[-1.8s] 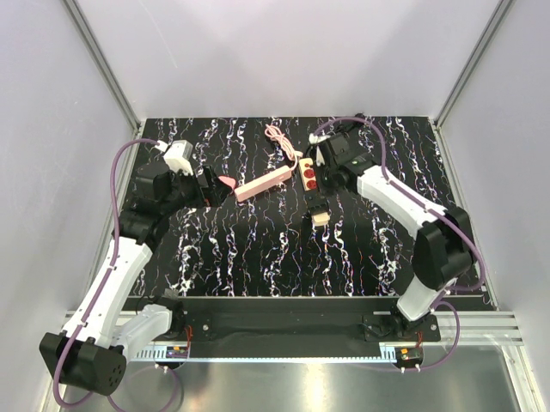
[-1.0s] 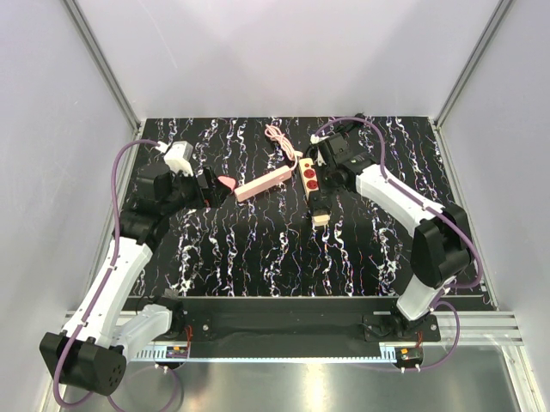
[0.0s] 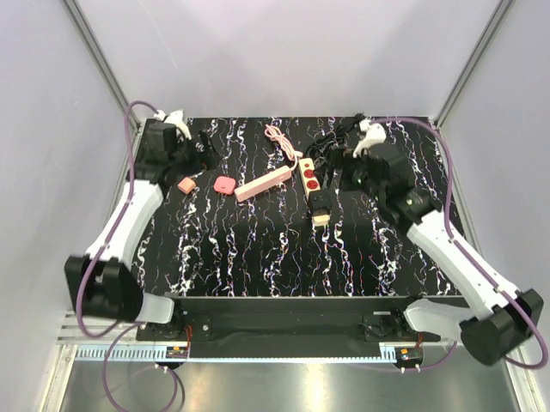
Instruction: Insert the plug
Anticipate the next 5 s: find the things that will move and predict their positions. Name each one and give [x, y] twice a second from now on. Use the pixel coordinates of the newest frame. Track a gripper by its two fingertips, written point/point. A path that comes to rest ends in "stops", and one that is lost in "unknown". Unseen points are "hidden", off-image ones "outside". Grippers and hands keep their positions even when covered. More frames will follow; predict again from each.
pink square plug adapter: [225, 185] [225, 185] [225, 185] [222, 186] [218, 173] [240, 175] [241, 176] [242, 175] [243, 174] [253, 184] [270, 202]
robot's left gripper: [194, 164]/[220, 158] [204, 170]/[227, 169] [214, 178]/[238, 181] [219, 185]/[233, 187] [211, 171]/[228, 168] [235, 178]/[247, 171] [237, 181]/[246, 173] [237, 179]/[244, 168] [241, 179]/[248, 167] [238, 179]/[253, 173] [258, 202]/[265, 212]
robot's right gripper: [315, 171]/[342, 169] [308, 185]/[332, 181] [303, 190]/[326, 185] [302, 190]/[325, 185] [292, 189]/[314, 187] [245, 175]/[264, 171] [244, 188]/[264, 178] [241, 181]/[260, 173] [239, 177]/[247, 173] [259, 190]/[261, 189] [285, 204]/[286, 203]

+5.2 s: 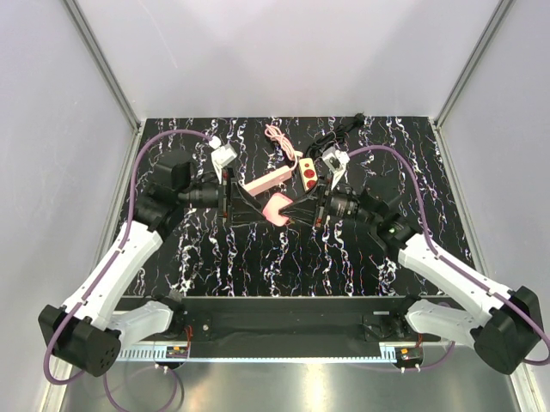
pink square plug adapter: [278, 209] [274, 211] [278, 217] [277, 218] [276, 220] [273, 220] [271, 221] [271, 221] [270, 220] [246, 212] [225, 203]
robot's left gripper: [261, 206]/[267, 217] [269, 218]/[270, 220] [272, 223]/[273, 225] [272, 225]/[273, 227] [272, 220]/[275, 229] [276, 218]/[277, 222] [278, 221]/[279, 223] [280, 223]/[280, 224] [278, 221]/[279, 222] [250, 214]/[253, 214] [226, 200]/[229, 201]
robot's right gripper: [280, 209]/[281, 208] [274, 211]/[275, 208] [277, 210]/[281, 204] [281, 209]/[282, 207] [280, 209]/[280, 209] [276, 209]/[276, 209] [275, 211]/[275, 211] [274, 212]/[274, 212] [273, 203]/[277, 199] [275, 160]/[286, 162] [275, 175]/[290, 166]

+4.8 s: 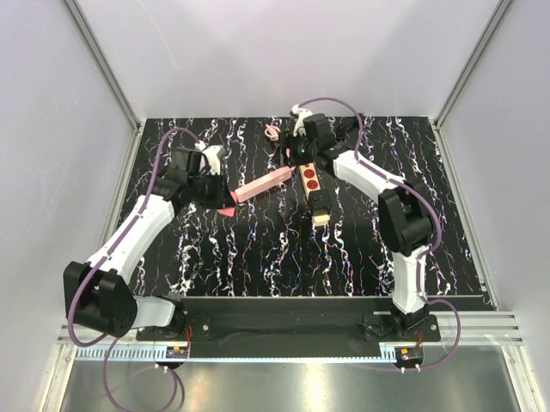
pink square plug adapter: [228, 203] [221, 202] [218, 201] [211, 199] [206, 196] [208, 191] [216, 187] [218, 188] stops
pink power strip: [263, 184] [263, 184] [262, 184] [249, 170] [238, 176] [237, 193] [237, 200] [237, 200] [237, 199] stops
robot's left gripper: [231, 204]/[235, 204] [224, 203]/[227, 203] [220, 201]/[224, 201] [213, 198]/[217, 198] [208, 195]/[212, 196] [207, 186]/[211, 186] [220, 188]/[223, 189] [219, 186]/[222, 187] [219, 190]/[222, 191] stops
robot's right gripper: [273, 161]/[289, 158] [280, 186]/[287, 167] [275, 186]/[277, 168] [265, 175]/[266, 170] [250, 177]/[252, 174] [251, 203]/[254, 202] [250, 205]/[253, 205] [250, 204]/[252, 205] [250, 203]/[252, 204] [249, 202]/[252, 203] [247, 199]/[253, 203]

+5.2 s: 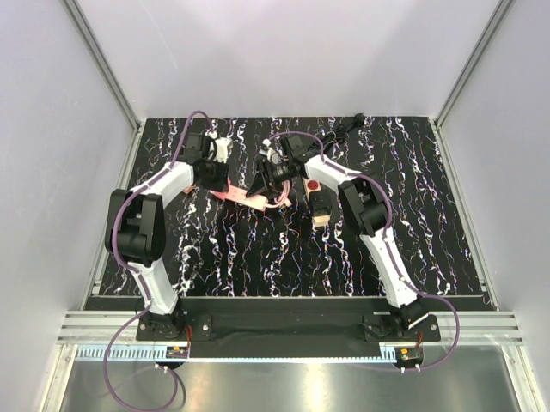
robot's left gripper: [223, 189]/[227, 190] [229, 186]/[232, 187] [227, 185]/[231, 185] [225, 182]/[229, 183] [217, 181]/[233, 185] [213, 183]/[234, 188] [209, 171]/[231, 175] [172, 171]/[195, 171] [172, 183]/[194, 185] [184, 189]/[192, 189] [187, 165]/[200, 167]
robot's right gripper: [248, 197]/[256, 201] [256, 192]/[266, 195] [271, 179]/[282, 183] [273, 167]/[284, 169] stops

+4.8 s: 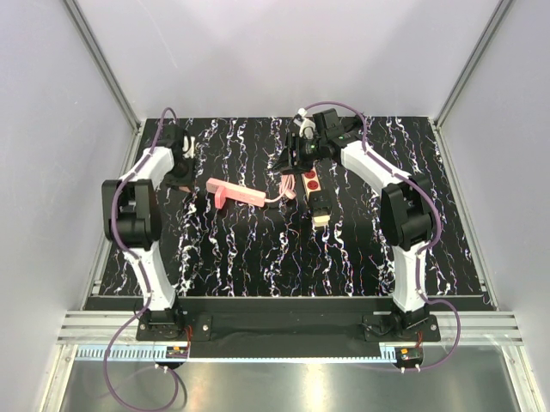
small peach charger plug: [185, 185] hidden hidden hidden hidden [250, 164] [252, 163] [253, 162] [239, 168] [214, 191] [205, 202]
robot's left gripper: [181, 189]/[191, 189] [214, 170]/[227, 175] [226, 178]/[238, 185] [235, 181]/[246, 188] [231, 176]/[250, 185] [227, 167]/[242, 171] [245, 165]/[252, 167] [250, 161]/[255, 162] [244, 165]/[248, 165] [210, 193]/[218, 192] [204, 202]/[212, 202]
robot's right gripper: [273, 170]/[283, 173] [269, 163]/[278, 165] [251, 170]/[256, 171] [246, 175]/[252, 176] [246, 175]/[248, 176] [255, 164]/[253, 164] [256, 164]/[255, 164] [256, 161]/[255, 161] [260, 161]/[256, 162] [270, 171]/[278, 169] [261, 205]/[269, 196]

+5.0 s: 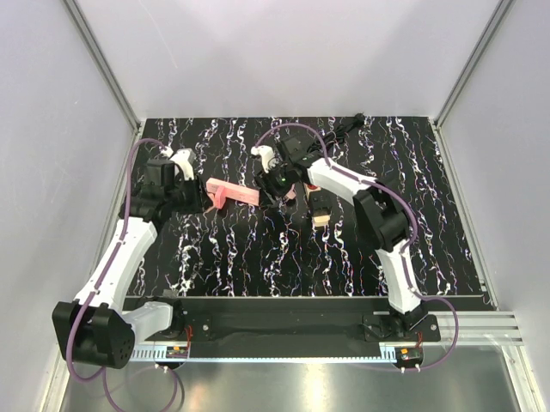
pink square plug adapter: [220, 197] [213, 190] [214, 180] [219, 175] [223, 170] [225, 164] [224, 165] [224, 171] [223, 174] [224, 178] [224, 184]
small peach charger plug: [205, 203] [202, 188] [213, 181] [230, 184] [235, 181] [234, 183] [231, 175] stops
pink power strip: [236, 192] [231, 189] [230, 186] [234, 185] [238, 182] [238, 175] [238, 176] [237, 180] [237, 182] stops
robot's left gripper: [204, 203]/[212, 202] [202, 194]/[210, 193] [213, 177]/[218, 171] [231, 189]/[236, 183] [232, 182]/[237, 177] stops
robot's right gripper: [261, 205]/[269, 196] [255, 202]/[258, 199] [247, 199]/[252, 199] [249, 196]/[252, 198] [256, 197]/[259, 197] [258, 191]/[261, 192] [257, 191]/[260, 193] [254, 192]/[258, 195] [256, 194]/[260, 196] [256, 193]/[263, 195] [260, 190]/[270, 191]

